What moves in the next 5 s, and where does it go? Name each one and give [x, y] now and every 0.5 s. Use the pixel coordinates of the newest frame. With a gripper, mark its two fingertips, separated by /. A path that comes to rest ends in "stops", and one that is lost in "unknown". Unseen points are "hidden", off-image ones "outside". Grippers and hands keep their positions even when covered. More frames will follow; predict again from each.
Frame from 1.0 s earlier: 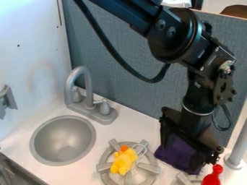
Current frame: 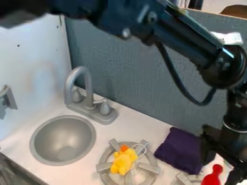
red sauce bottle: [211, 184] [211, 184] [211, 184] [197, 176] [182, 168] [154, 161] [73, 161] [68, 151] [71, 159] [71, 164] [72, 164]
black robot gripper: [206, 163]/[229, 184] [204, 167]/[228, 184] [204, 169]/[228, 184] [189, 161]/[210, 175] [175, 154]/[191, 165] [146, 147]/[159, 156] [63, 144]/[74, 149] [58, 137]/[68, 142] [62, 143]/[71, 147] [63, 148]/[71, 151] [64, 149]/[72, 152]

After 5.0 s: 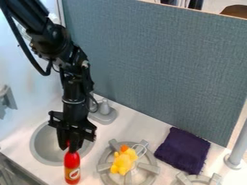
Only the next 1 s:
black robot gripper: [64, 149]/[72, 152] [60, 138]/[80, 145] [75, 112]/[98, 121]

